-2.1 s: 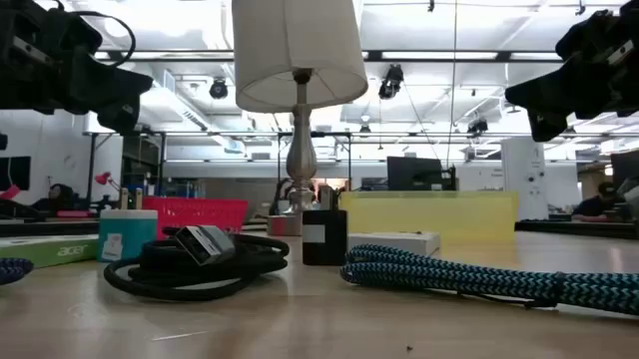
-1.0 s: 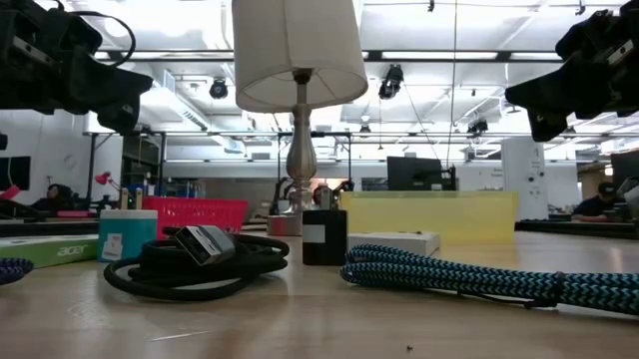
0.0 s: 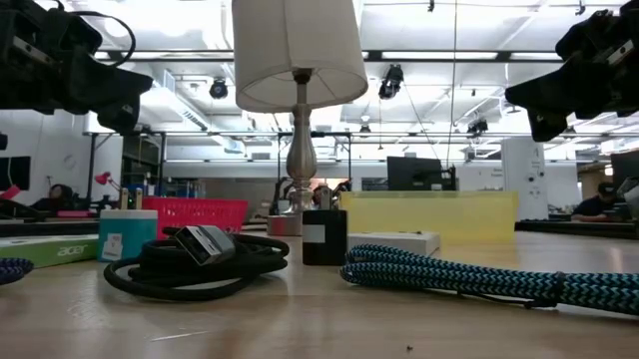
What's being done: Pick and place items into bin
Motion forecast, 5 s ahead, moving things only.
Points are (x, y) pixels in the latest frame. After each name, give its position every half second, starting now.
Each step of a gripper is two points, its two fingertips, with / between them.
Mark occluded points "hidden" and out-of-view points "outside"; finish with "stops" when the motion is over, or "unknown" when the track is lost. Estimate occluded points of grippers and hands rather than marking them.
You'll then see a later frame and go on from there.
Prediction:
left gripper: (152, 81)/(150, 85) (152, 81)/(150, 85) (152, 81)/(150, 85) (152, 81)/(150, 85) (151, 63)/(151, 68) (137, 12)/(144, 17) (128, 0)/(144, 0) stops
right gripper: (507, 97)/(506, 92) (507, 97)/(506, 92) (507, 97)/(506, 92) (507, 97)/(506, 92) (508, 46)/(509, 40) (515, 11)/(521, 5) (495, 9)/(500, 2) (446, 10)/(448, 5) (405, 43)/(409, 21) (403, 100)/(428, 94) (403, 168)/(439, 167)

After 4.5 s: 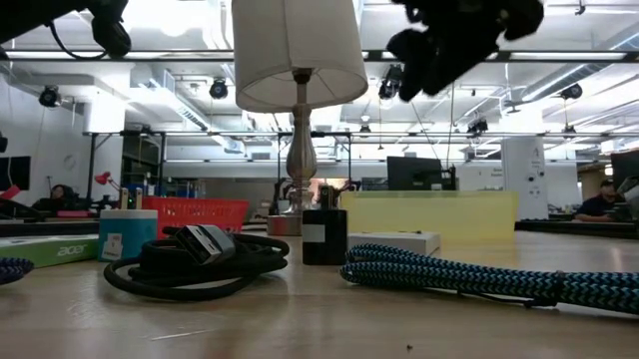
white box: (391, 245) (391, 245) (391, 245) (391, 245) (391, 246) (391, 246) (433, 212) (505, 155) (577, 97) hidden hidden
right gripper: (403, 100)/(428, 94) (403, 168)/(439, 167) (401, 212)/(445, 217) (399, 226)/(447, 232) (406, 239)/(448, 244) (414, 242)/(438, 247) (461, 203)/(478, 206) (534, 136)/(551, 134) (606, 68)/(624, 63) outside outside

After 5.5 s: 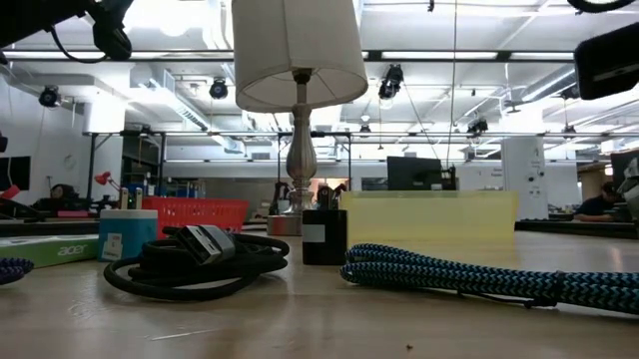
blue and black braided cable: (509, 281) (509, 281) (509, 281) (509, 281) (509, 281) (509, 281) (509, 281) (509, 281) (509, 281) (510, 279) (508, 263)
right gripper: outside outside outside outside (565, 98)/(577, 100) outside (527, 93)/(580, 36) (592, 187)/(615, 164) (637, 270)/(637, 276) (637, 284)/(637, 294) (633, 271)/(634, 281)

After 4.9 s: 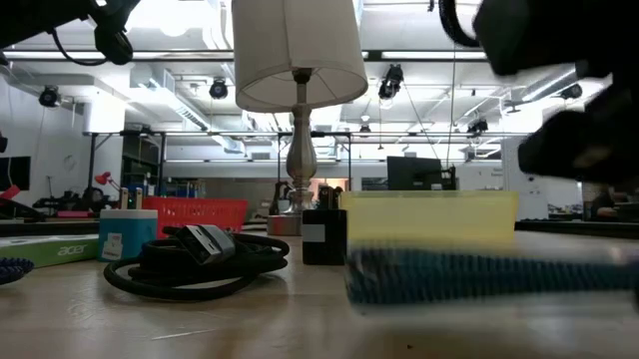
blue and black braided cable: (511, 276) (489, 178) (468, 152) (449, 161) (429, 170) (416, 179) (406, 179) (398, 171) (389, 162) (393, 146) (414, 155)
left gripper: (136, 0)/(150, 0) (135, 0)/(149, 0) (135, 0)/(149, 0) (135, 0)/(149, 0) (135, 0)/(149, 0) (135, 0)/(149, 0) (135, 0)/(149, 0) (135, 0)/(149, 0) (135, 0)/(149, 0) (145, 0)/(155, 6) (148, 0)/(156, 19)
right gripper: (637, 284)/(637, 294) (593, 186)/(603, 192) (550, 159)/(563, 162) (510, 166)/(520, 169) (470, 174)/(478, 176) (448, 184)/(456, 186) (428, 185)/(436, 187) (409, 175)/(416, 177) (390, 165)/(396, 167) (396, 149)/(402, 151) (418, 159)/(424, 161)

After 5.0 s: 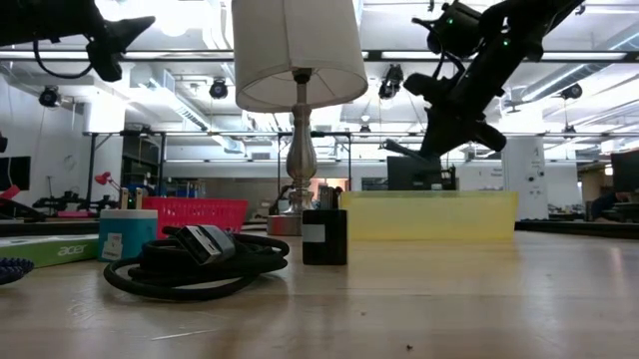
blue and black braided cable: (413, 155) (423, 167) (448, 185) (458, 197) (460, 204) (459, 207) (461, 221) (461, 229) stops
left gripper: (148, 0)/(156, 19) (154, 0)/(161, 23) (155, 0)/(162, 25) stops
right gripper: (417, 159)/(423, 161) (431, 169)/(438, 171) (455, 188)/(462, 190) (468, 201)/(475, 202) (476, 208)/(483, 209) (479, 211)/(487, 211) (473, 210)/(488, 211) (440, 186)/(458, 189) (394, 145)/(404, 153) (373, 83)/(371, 105) (378, 93)/(383, 98)

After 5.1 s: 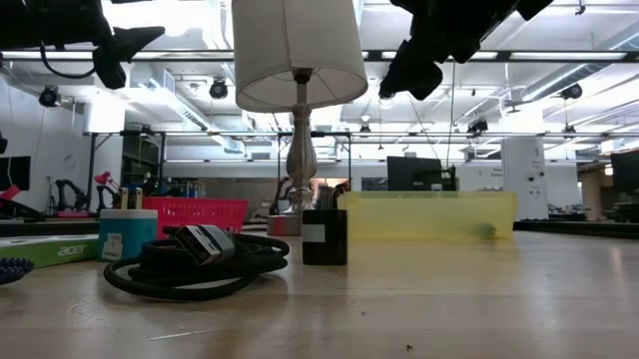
coiled black USB cable: (197, 262) (197, 262) (197, 262) (197, 262) (197, 262) (197, 262) (197, 262) (197, 262) (199, 258) (199, 248) (186, 229)
left gripper: (161, 0)/(166, 29) (164, 3)/(168, 33) (167, 5)/(170, 37) (170, 9)/(173, 41) (172, 13)/(175, 44) (177, 19)/(178, 49) stops
right gripper: (379, 95)/(385, 97) (335, 90)/(342, 95) (290, 86)/(299, 94) (271, 118)/(304, 121) (259, 160)/(321, 155) (223, 202)/(291, 211) (224, 221)/(277, 245) (235, 236)/(279, 252) (246, 249)/(271, 259) (250, 244)/(260, 250) (238, 177)/(249, 185)

